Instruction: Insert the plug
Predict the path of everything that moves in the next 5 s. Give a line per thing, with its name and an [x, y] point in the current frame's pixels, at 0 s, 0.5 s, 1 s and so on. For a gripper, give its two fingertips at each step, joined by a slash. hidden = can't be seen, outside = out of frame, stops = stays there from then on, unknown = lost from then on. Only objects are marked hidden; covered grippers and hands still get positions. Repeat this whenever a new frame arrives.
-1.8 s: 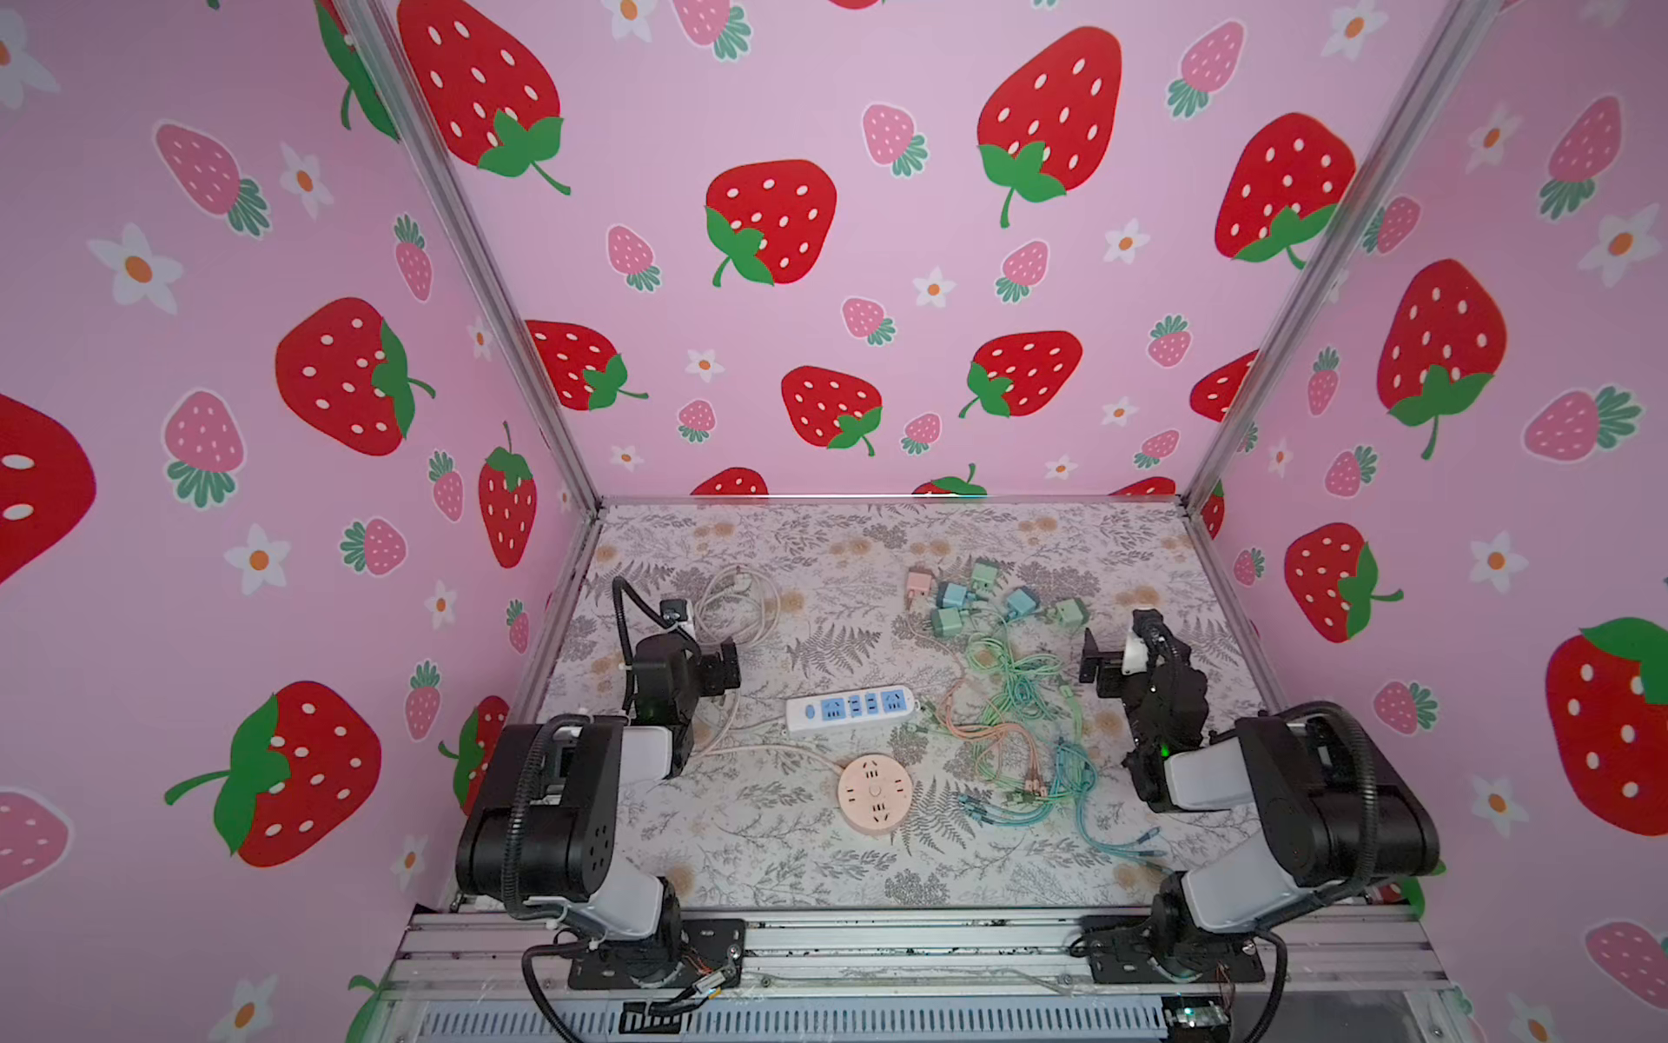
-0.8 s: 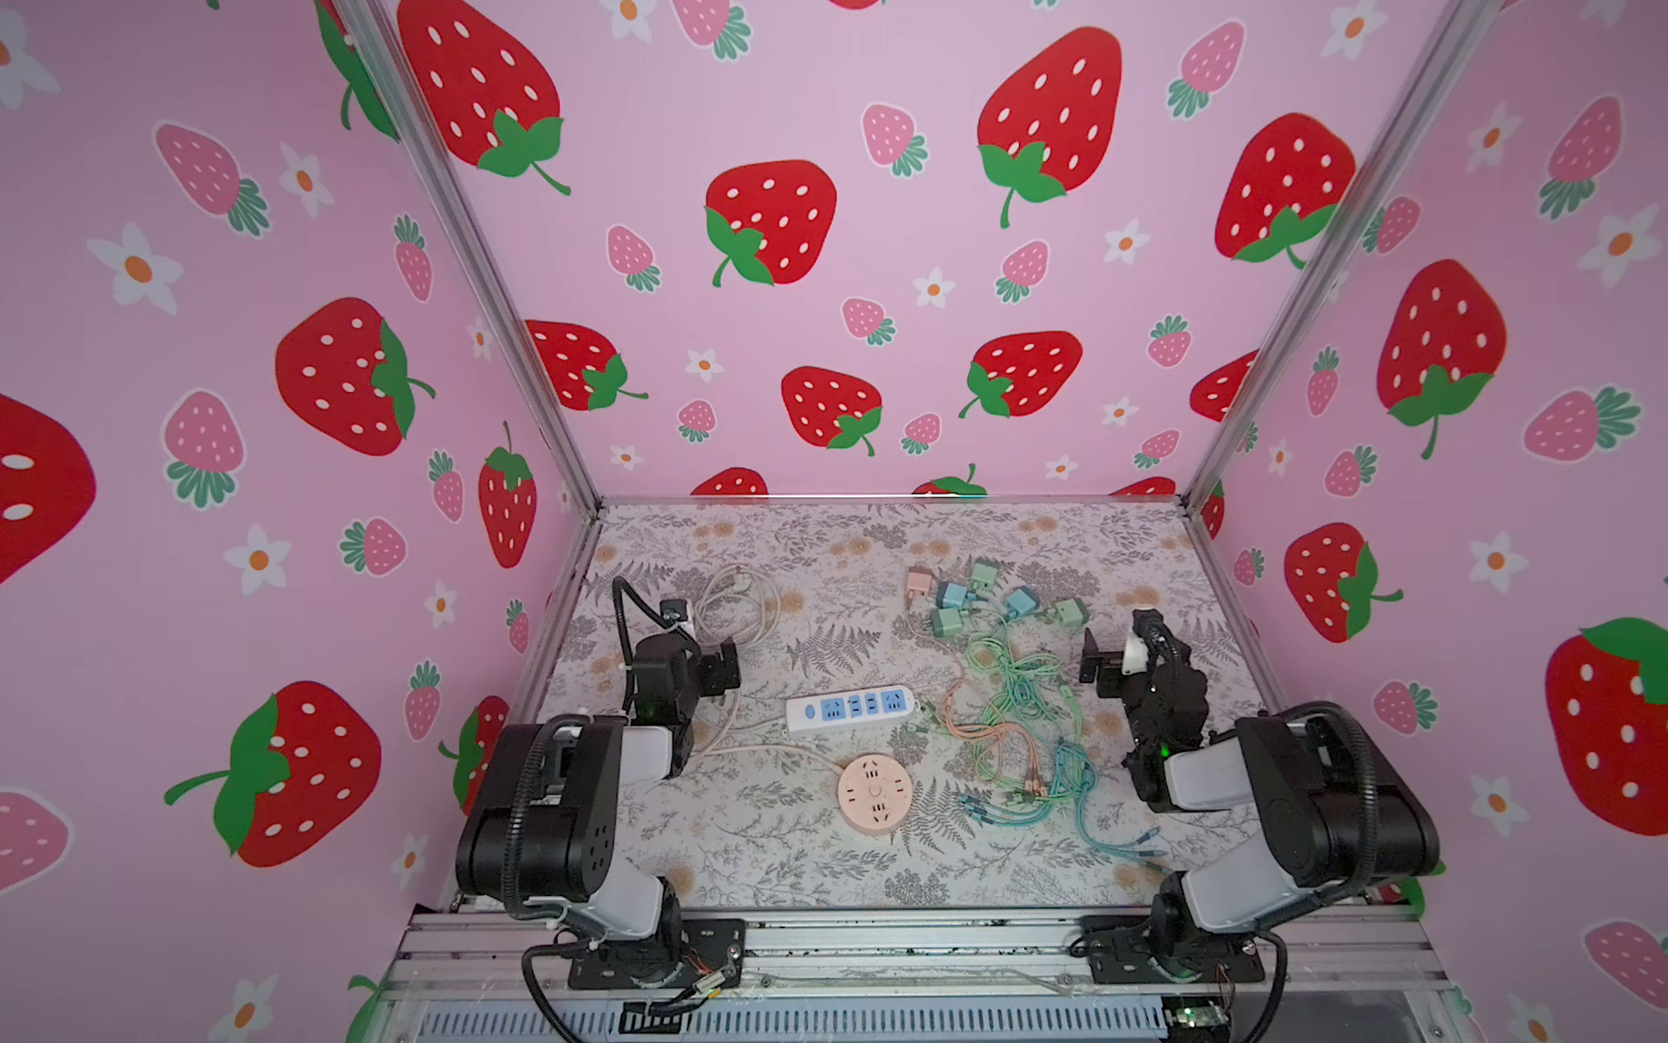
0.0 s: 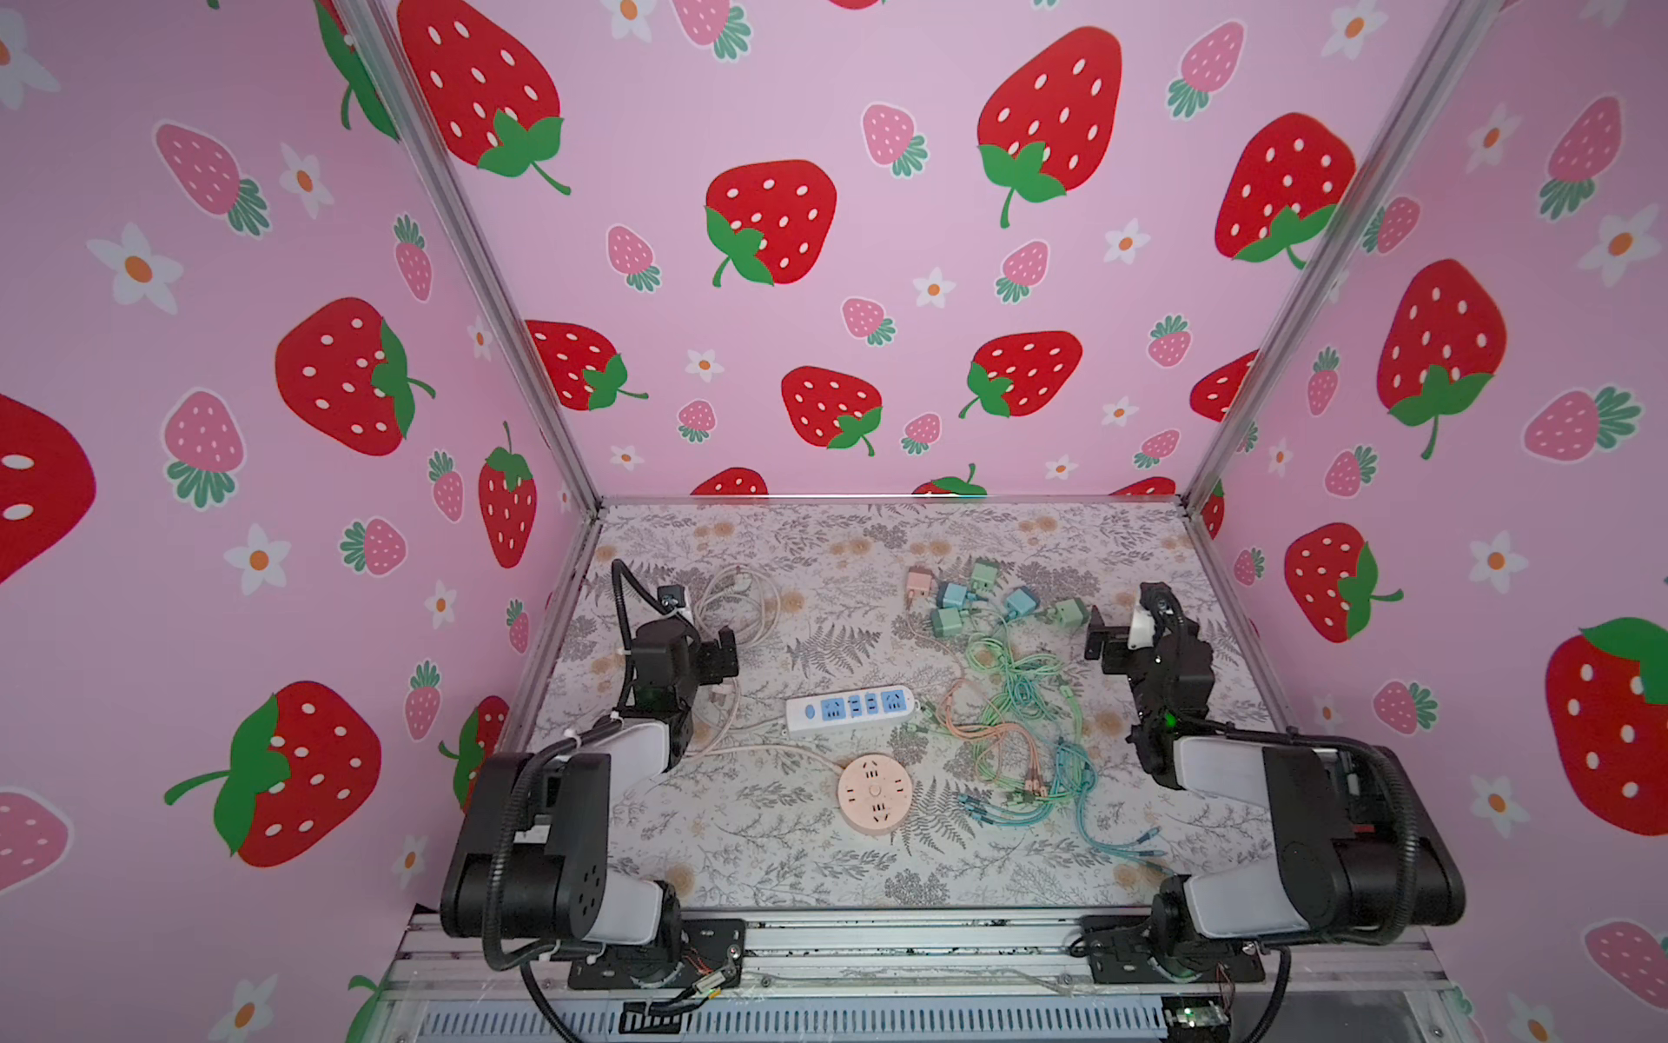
pink plug: [920, 584] [920, 584] [920, 584] [920, 584] [920, 584] [920, 584] hidden hidden hidden hidden [899, 550]
robot's left gripper: [665, 633]/[725, 629] [678, 605]/[742, 602] [703, 588]/[768, 591] [710, 607]/[775, 611] [708, 610]/[774, 614] [700, 614]/[767, 618] [699, 614]/[767, 618] [700, 615]/[768, 619] [701, 615]/[768, 619] [704, 618]/[771, 622] [729, 618]/[790, 620]
robot's right gripper: [1098, 606]/[1163, 610] [1104, 564]/[1160, 573] [1079, 563]/[1132, 570] [1036, 556]/[1087, 556] [964, 555]/[1007, 553] [910, 553]/[948, 552] [897, 571]/[932, 572] [895, 577]/[927, 578] [892, 576]/[921, 576] [893, 586]/[914, 583] [880, 551]/[899, 539]

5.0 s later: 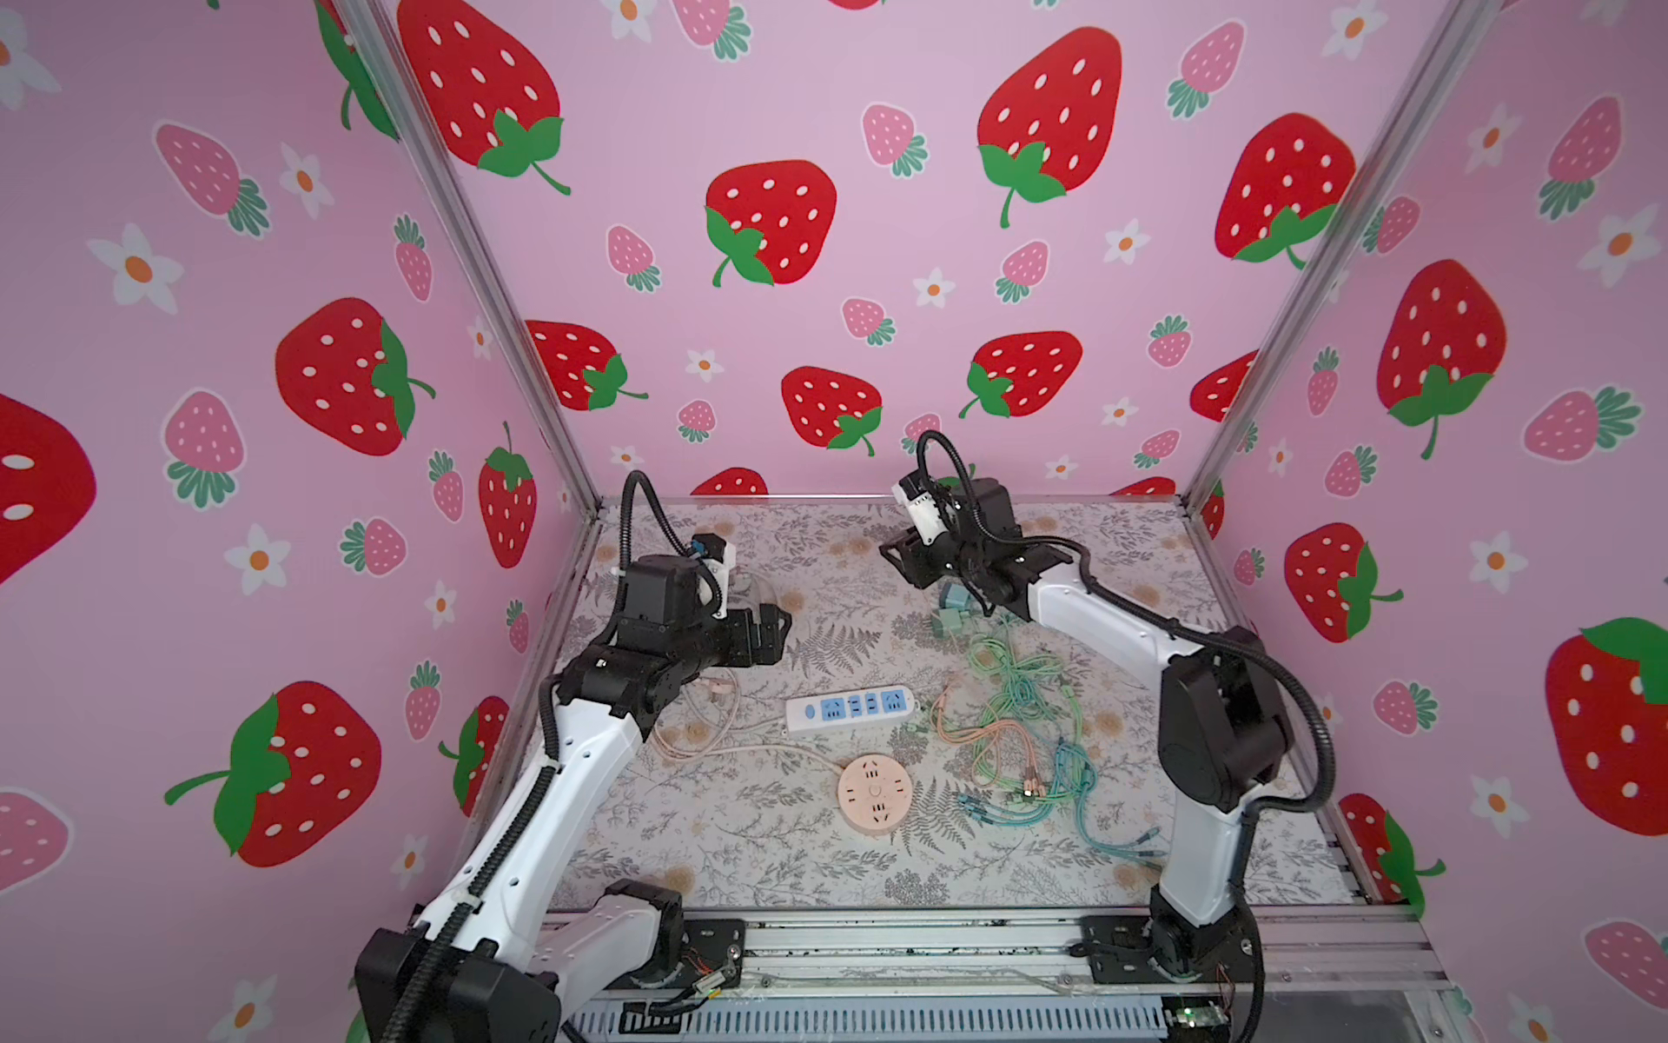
pink plug: [899, 550] [899, 592] [888, 612] [878, 628] [876, 628] [876, 627] [879, 607] [879, 588] [876, 600] stops
pink cable: [975, 707] [975, 720] [969, 727] [964, 733] [964, 733] [964, 732] [962, 723] [957, 707] [942, 666] [936, 647] [933, 647]
robot's left gripper: [729, 618]/[790, 620] [802, 597]/[841, 602] [835, 606]/[857, 605] [857, 620]/[874, 619] [865, 627]/[874, 625] [865, 625]/[873, 623] [864, 594]/[872, 593] [863, 579]/[869, 582] [857, 593]/[862, 599] stops
robot's right gripper: [880, 550]/[899, 539] [883, 603]/[895, 581] [861, 633]/[869, 605] [856, 644]/[863, 614] [853, 647]/[859, 617] [859, 648]/[871, 601] [898, 664]/[913, 620] [892, 650]/[902, 625] [887, 614]/[887, 592] [876, 602]/[874, 587] [869, 612]/[866, 601]

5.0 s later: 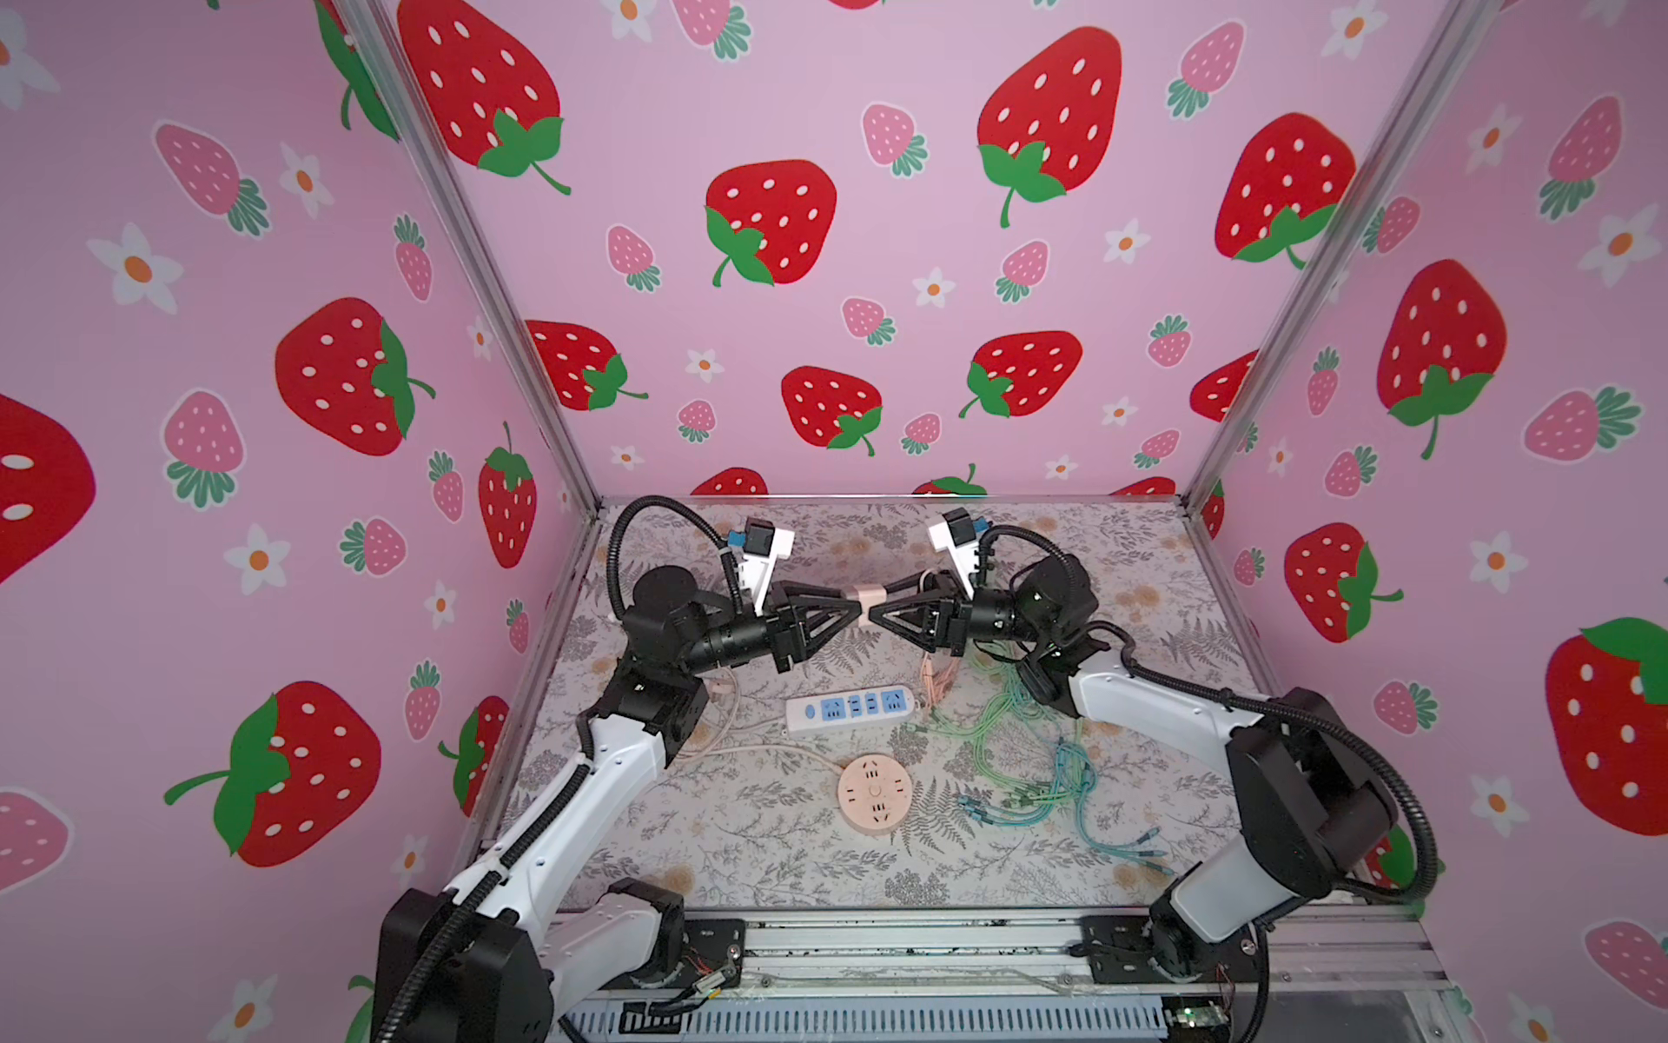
pink plug: [871, 605] [869, 610] [870, 591] [852, 548] [828, 564] [839, 628] [838, 663] [833, 688] stops
pink cable: [933, 647] [933, 647] [938, 626] [925, 579] [892, 572] [885, 611] [878, 637] [874, 650] stops
robot's left gripper: [851, 598]/[857, 607] [852, 602]/[857, 612] [827, 598]/[843, 616] [777, 627]/[806, 630] [755, 716]/[785, 704] [770, 725]/[793, 714] [780, 730]/[796, 722] stops
robot's right gripper: [869, 612]/[866, 601] [873, 613]/[868, 605] [881, 605]/[879, 598] [853, 534]/[857, 528] [806, 563]/[814, 555] [842, 648]/[848, 636] [840, 687]/[840, 672] [835, 703]/[834, 687] stops

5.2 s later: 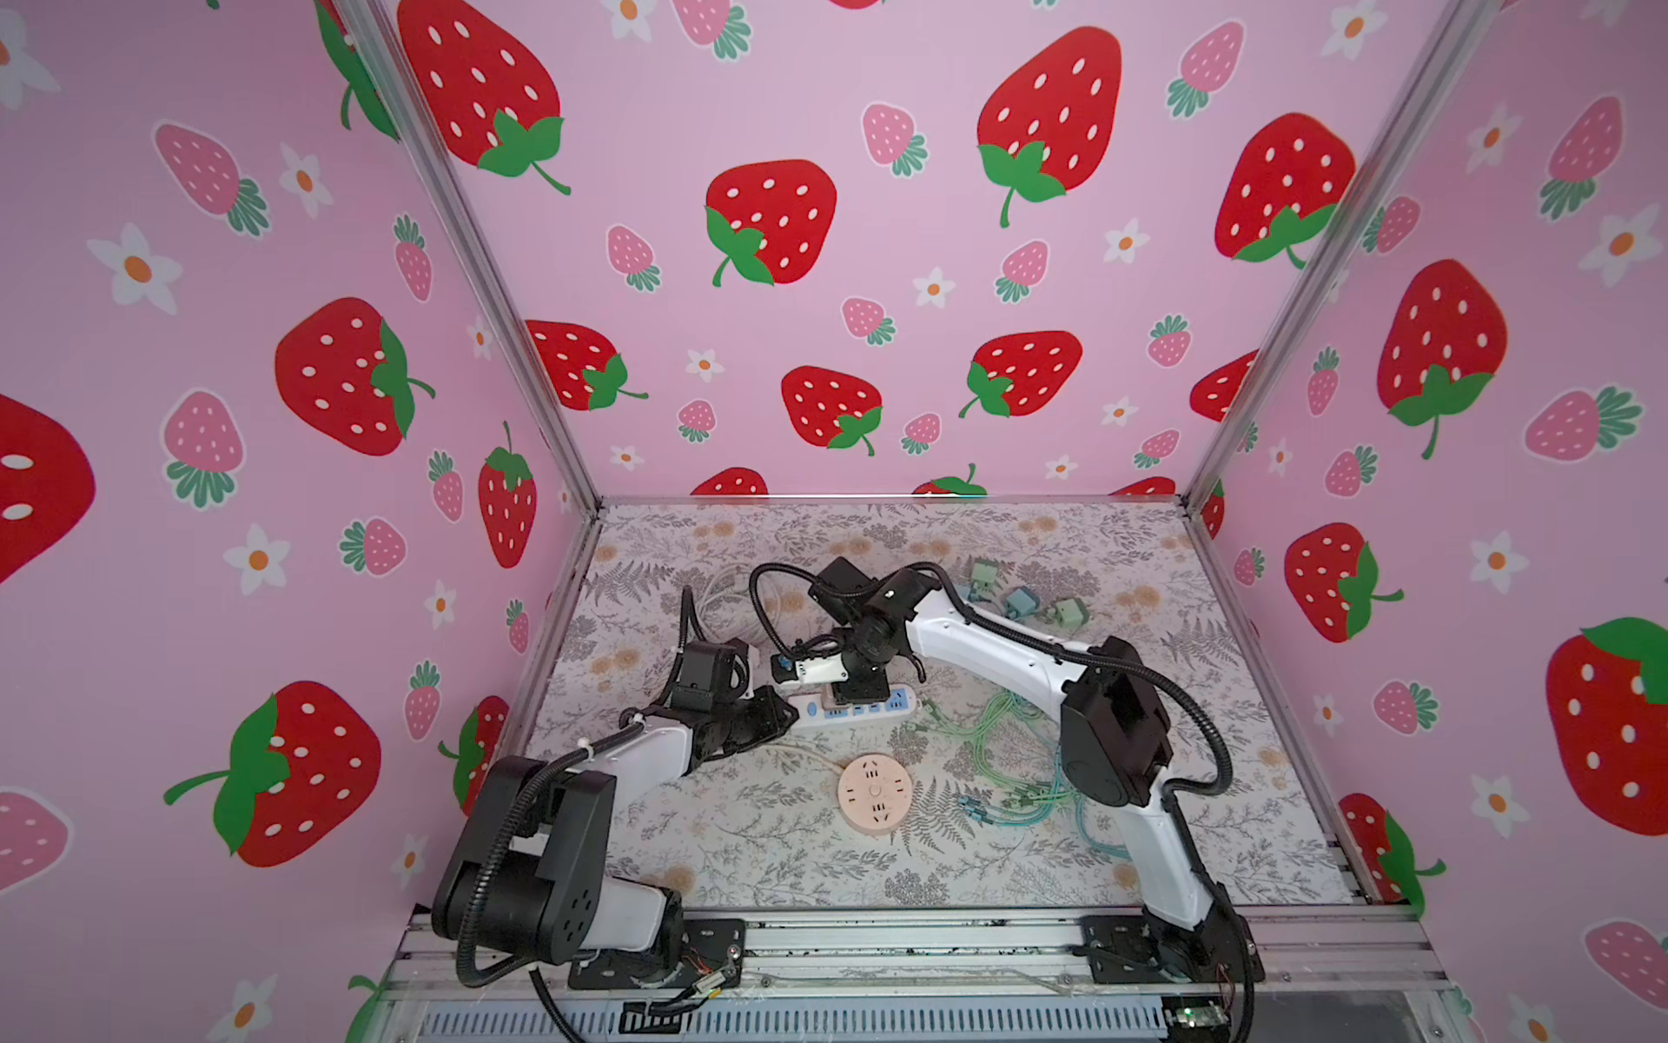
robot's right gripper: [838, 703]/[837, 687] [843, 707]/[841, 691] [839, 702]/[837, 686] [836, 702]/[834, 686] [833, 703]/[831, 688] [833, 703]/[831, 688] [833, 702]/[832, 687] [837, 710]/[839, 680] [850, 732]/[854, 681] [866, 756]/[869, 707] [865, 773]/[856, 727]

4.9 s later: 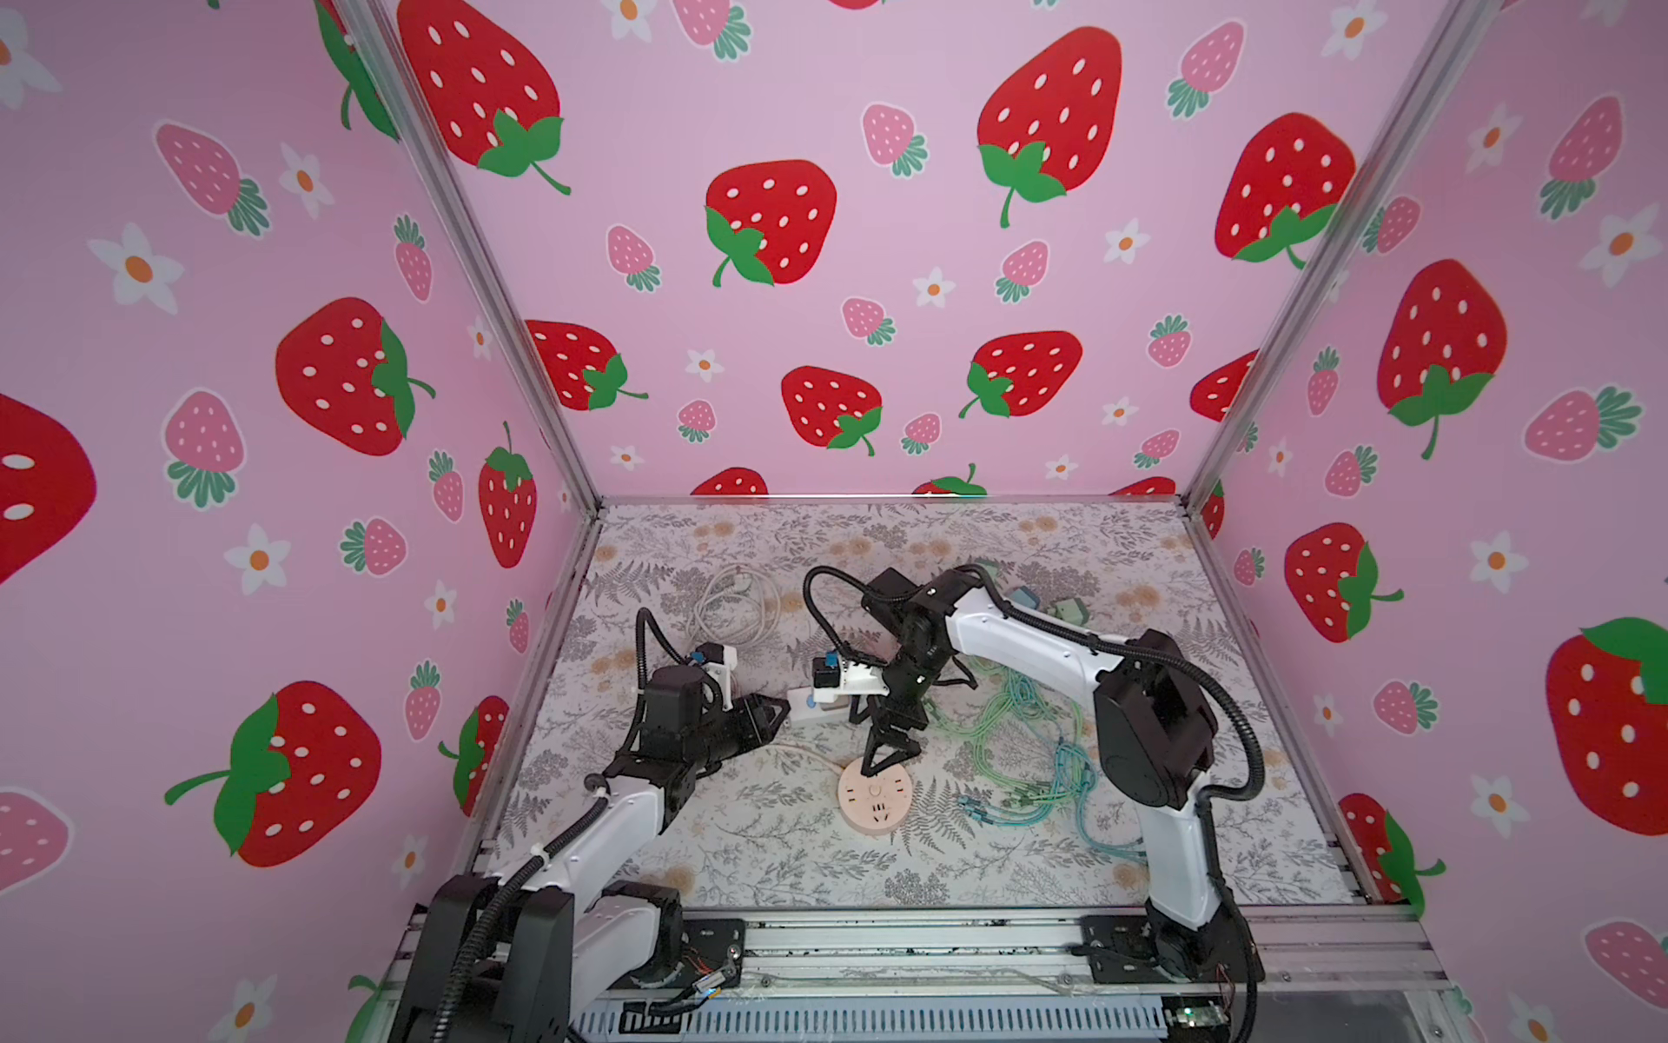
robot's left gripper: [774, 711]/[787, 706] [774, 693]/[789, 687] [781, 634]/[800, 628] [811, 619]/[835, 616] [822, 638]/[842, 641] [833, 629]/[851, 635] [847, 622]/[860, 628] [848, 626]/[861, 632] [829, 638]/[848, 642] [850, 645]/[855, 645] [835, 635]/[835, 635]
robot's right gripper: [864, 772]/[857, 725] [885, 767]/[871, 727] [910, 708]/[916, 679] [935, 641]/[958, 626] [945, 651]/[971, 635] [947, 655]/[972, 638] stops

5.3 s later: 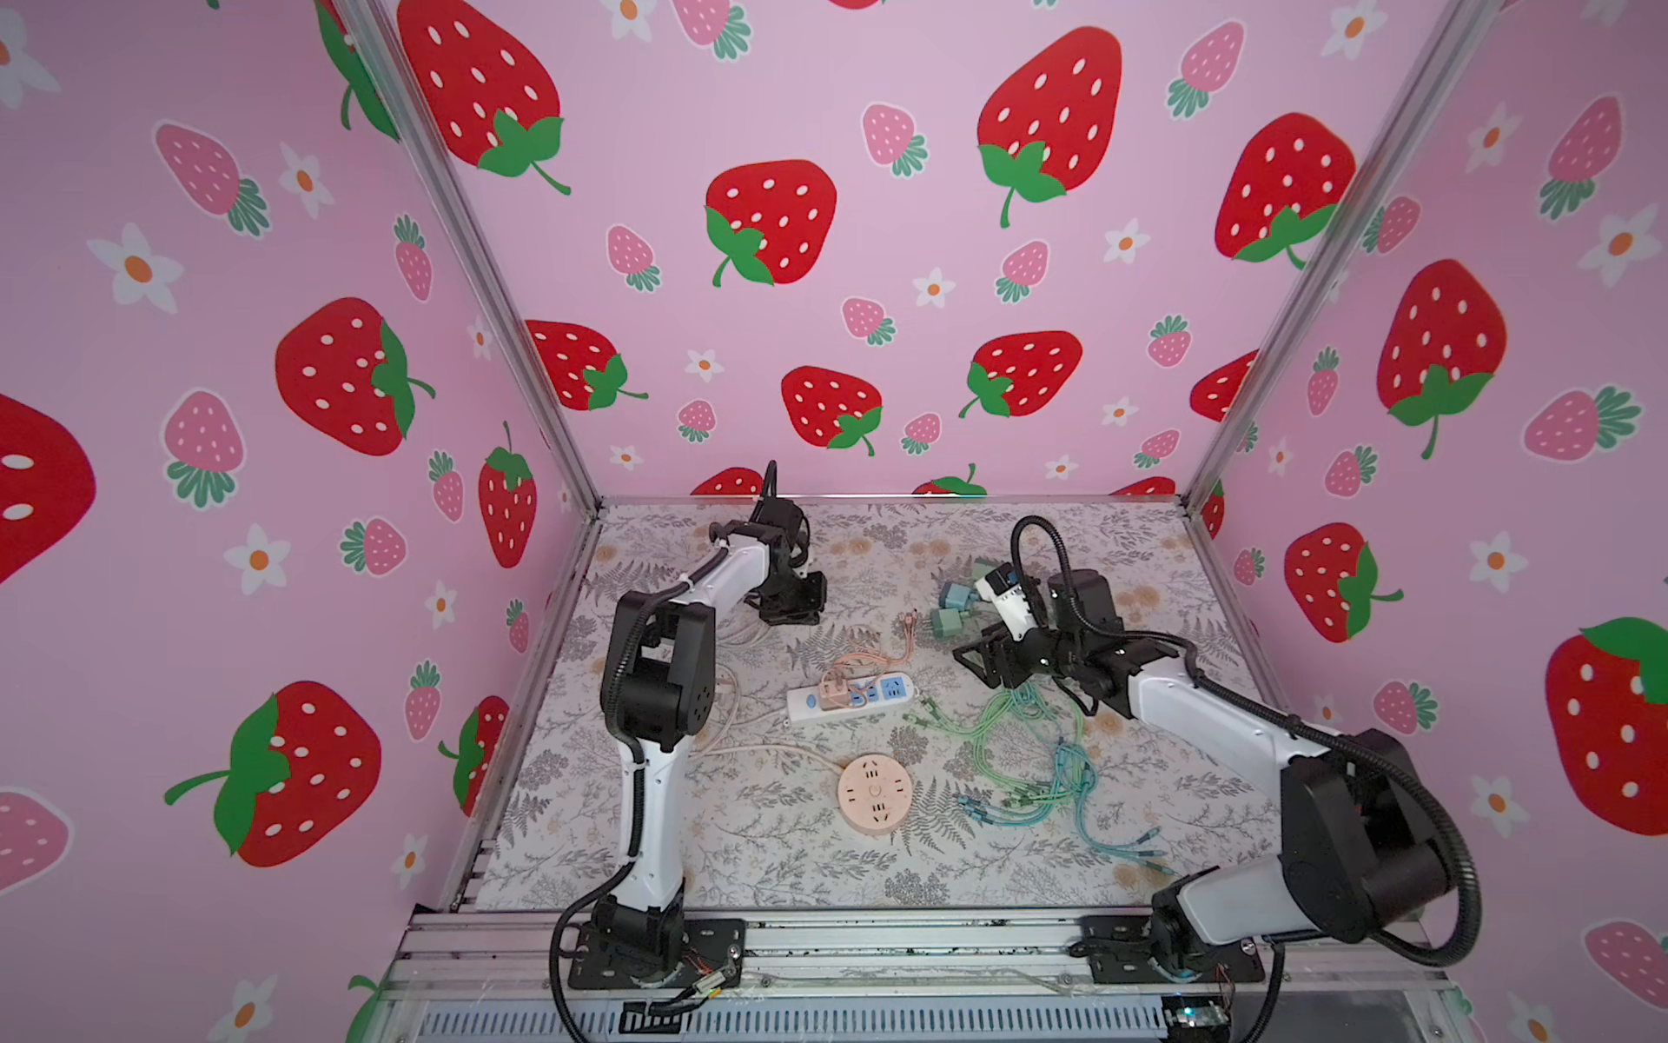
pink cable: [878, 654] [878, 654] [878, 654] [878, 654] [878, 651] [880, 627] [885, 615] [859, 640] [805, 663] [761, 665] [758, 628]
robot's left gripper: [821, 620]/[822, 620] [866, 612]/[889, 615] [877, 640]/[900, 638] [875, 646]/[892, 644] [884, 640]/[884, 639] [878, 591]/[879, 590] [897, 574]/[898, 573] [882, 626]/[882, 626] [799, 628]/[800, 628] [733, 624]/[734, 623] [721, 562]/[726, 559]

